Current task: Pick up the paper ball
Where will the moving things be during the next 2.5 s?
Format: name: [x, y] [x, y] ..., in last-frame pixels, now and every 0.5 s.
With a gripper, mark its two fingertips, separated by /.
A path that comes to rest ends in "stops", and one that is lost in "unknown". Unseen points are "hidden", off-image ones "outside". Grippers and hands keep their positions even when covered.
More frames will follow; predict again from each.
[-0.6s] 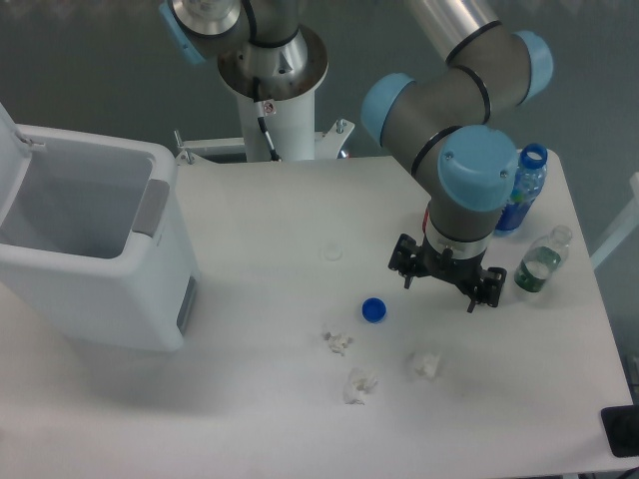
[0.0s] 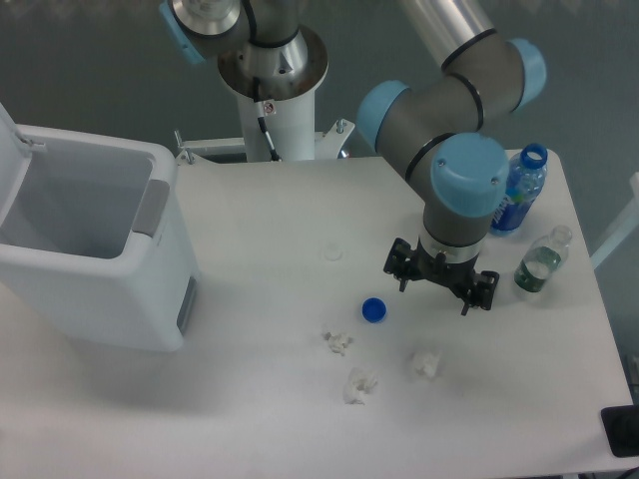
black two-finger gripper: [401, 291]/[463, 315] [389, 298]/[450, 318] [390, 332]/[443, 346] [409, 354]/[446, 364] [421, 359]/[442, 365] [430, 363]/[439, 365]

